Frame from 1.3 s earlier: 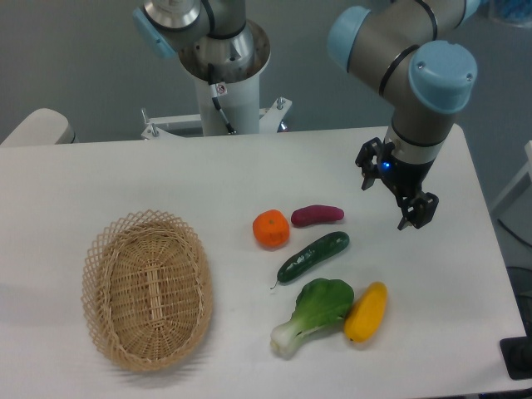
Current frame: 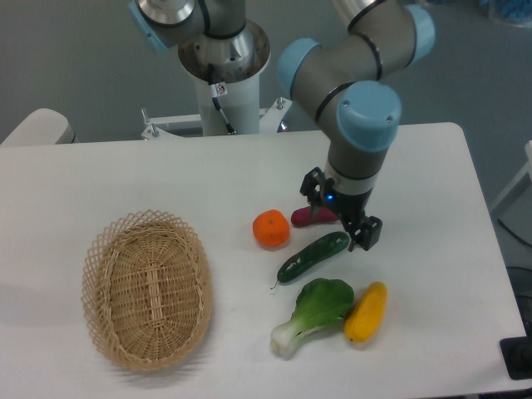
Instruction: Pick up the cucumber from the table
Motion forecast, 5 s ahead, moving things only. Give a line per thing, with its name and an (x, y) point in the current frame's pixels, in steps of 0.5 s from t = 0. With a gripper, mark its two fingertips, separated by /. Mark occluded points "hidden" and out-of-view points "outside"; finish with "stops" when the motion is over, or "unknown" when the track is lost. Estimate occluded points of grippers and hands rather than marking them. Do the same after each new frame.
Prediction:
dark green cucumber: (313, 257) (313, 257) (313, 257) (313, 257) (313, 257) (315, 258) (318, 259) (306, 255) (270, 250) (247, 248) (242, 249)
gripper: (350, 247)/(315, 214) (331, 256)/(294, 230) (341, 255)/(306, 229) (336, 265)/(307, 235) (334, 265)/(305, 236) (331, 264)/(307, 240) (323, 258)/(318, 253) (324, 254)/(318, 249) (277, 247)/(270, 242) (253, 247)/(246, 241) (251, 248)/(243, 243)

